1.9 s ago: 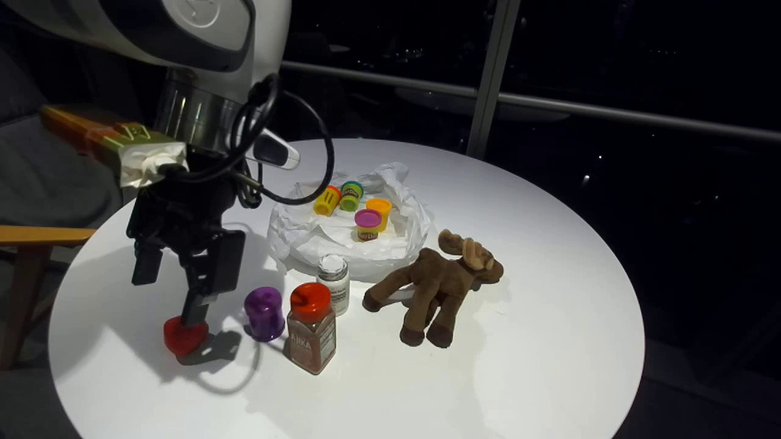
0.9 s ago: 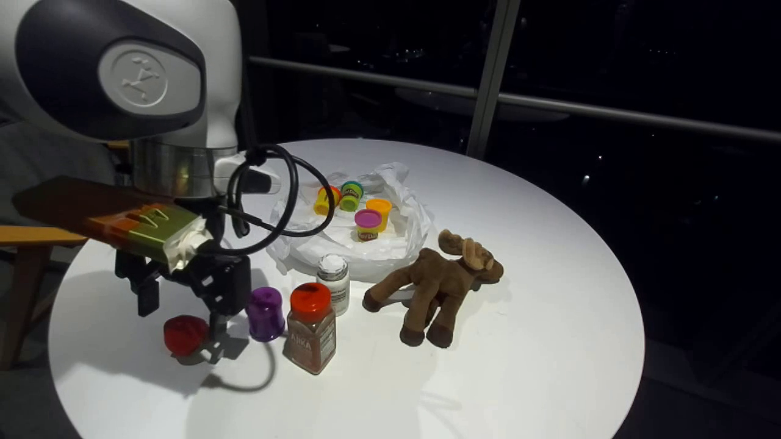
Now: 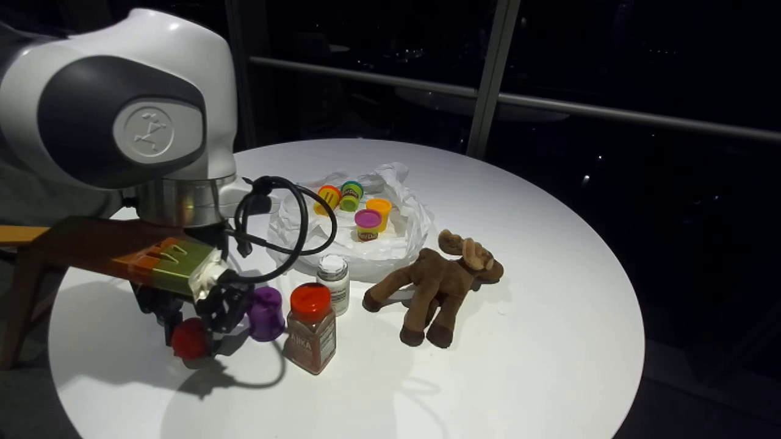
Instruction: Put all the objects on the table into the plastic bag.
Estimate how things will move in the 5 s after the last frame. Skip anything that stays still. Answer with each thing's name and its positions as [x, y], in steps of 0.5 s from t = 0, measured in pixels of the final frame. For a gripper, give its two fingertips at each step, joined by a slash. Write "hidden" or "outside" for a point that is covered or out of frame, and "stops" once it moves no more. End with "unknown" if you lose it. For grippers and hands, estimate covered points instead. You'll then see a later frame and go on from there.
red toy strawberry: [190, 339] [181, 334] [229, 264] [281, 190] [316, 174] [329, 198] [336, 210] stops
gripper: [212, 349]/[176, 340] [205, 346]/[172, 337] [217, 221]/[187, 214] [300, 162]/[275, 158] [332, 178]/[309, 174] [340, 222]/[319, 217] [349, 220]/[324, 216] [353, 203]/[312, 200] [349, 129]/[303, 126] [301, 134]/[252, 124] [281, 191]/[234, 174]

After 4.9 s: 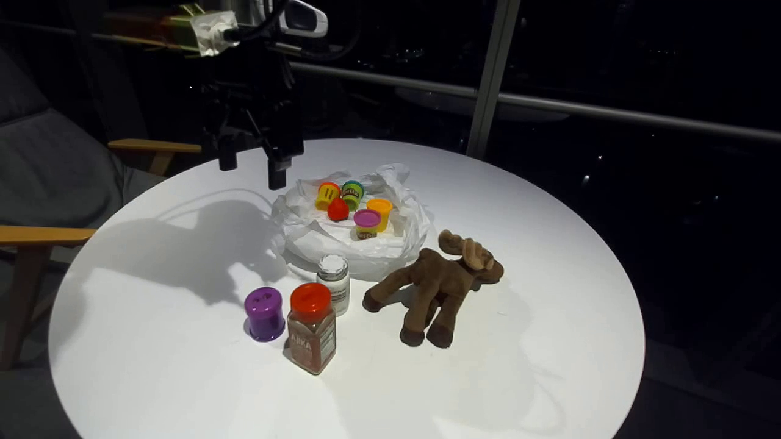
spice jar with red lid: [311, 328] [311, 328] [311, 328] [311, 328] [311, 328] [311, 328] [311, 328] [313, 323] [312, 267] [312, 175] [325, 162]
gripper: [279, 187]/[232, 170] [302, 210]/[252, 187] [323, 234]/[257, 210] [339, 263]/[263, 242] [348, 282]/[273, 266] [349, 298]/[276, 282] [349, 317]/[277, 299] [336, 318]/[299, 309] [334, 261]/[299, 252] [317, 142]/[286, 138] [342, 143]/[315, 138]

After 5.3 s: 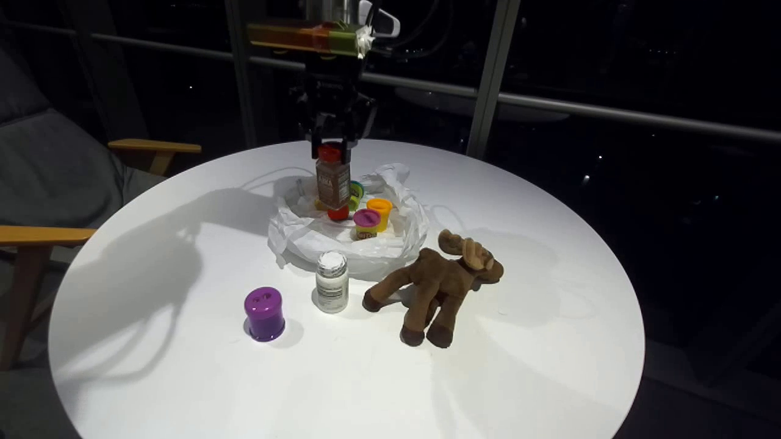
spice jar with red lid: [333, 176] [340, 189] [349, 202] [363, 212] [362, 216] [362, 216] [362, 216] [362, 216] hidden hidden hidden
Play-Doh tub with purple lid: [367, 224] [371, 224] [377, 225] [392, 231] stops
gripper: [346, 163]/[321, 158] [344, 193]/[320, 187] [366, 191]/[341, 186] [378, 204]/[354, 200] [390, 197]/[346, 190] [369, 178]/[322, 171] [354, 134]/[301, 127] [349, 203]/[290, 183] [349, 266]/[291, 245] [353, 277]/[298, 258] [353, 270]/[327, 262]

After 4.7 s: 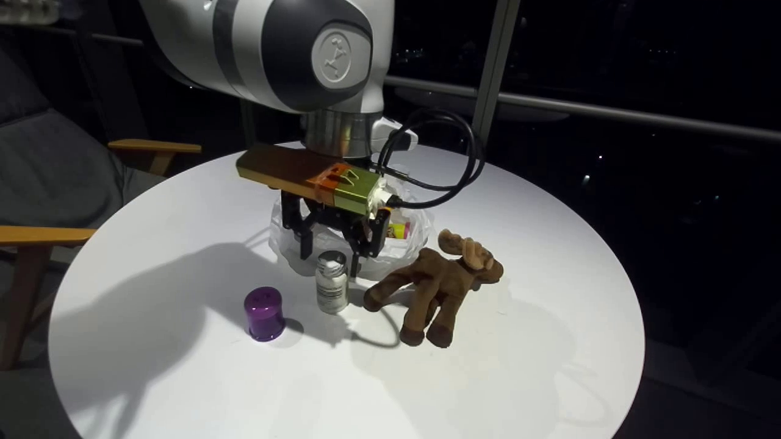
small white bottle: [332, 282] [338, 283] [314, 206] [313, 148] [342, 160] [358, 169] [373, 188] [377, 195] stops
gripper: [355, 273]/[308, 258] [356, 270]/[330, 261] [333, 195]/[309, 190] [327, 127]/[305, 126] [357, 146]/[337, 144] [369, 156]/[350, 154] [386, 176]/[367, 174] [392, 185]/[373, 182] [390, 190]/[358, 183] [377, 135]/[338, 128] [362, 122]/[320, 112]

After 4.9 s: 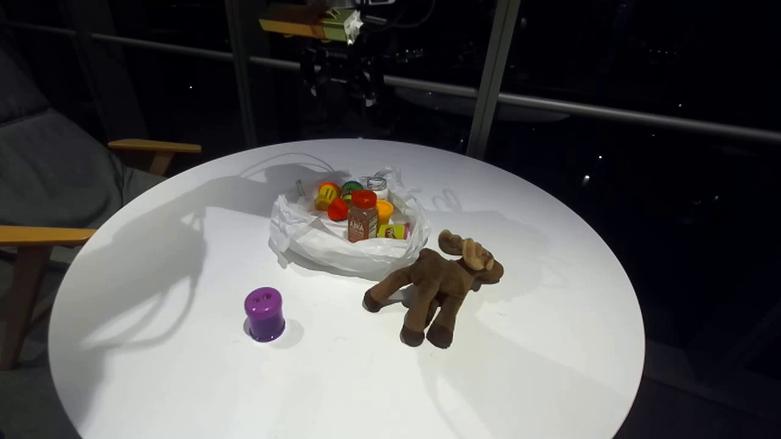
purple plastic cup: [264, 313] [264, 313] [264, 313] [264, 313] [264, 313] [264, 313] [265, 313] [271, 279] [286, 184] [330, 168] [355, 188]
gripper: [367, 118]/[326, 110] [352, 153]/[308, 139] [308, 275]/[252, 248] [301, 303]/[234, 282] [295, 302]/[227, 288] [298, 303]/[232, 292] [292, 312]/[240, 304] [289, 297]/[255, 291] [297, 174]/[267, 170] [344, 170]/[319, 167] [368, 189]/[344, 187]

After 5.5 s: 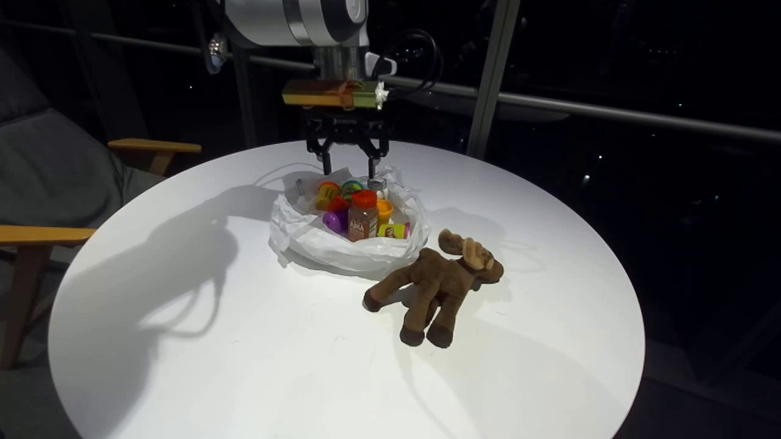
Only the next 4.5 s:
brown plush moose: [437, 285] [437, 285] [437, 285] [437, 285] [437, 285] [436, 277] [434, 235] [431, 193] [389, 157] [314, 128]
gripper: [371, 177]/[331, 175] [362, 122]/[317, 117] [396, 95]/[344, 82] [456, 186]/[403, 158] [437, 264]/[390, 231] [456, 281]/[409, 251] [459, 286]/[429, 268] [454, 227]/[447, 223] [381, 121]/[375, 119] [316, 115]/[309, 114]

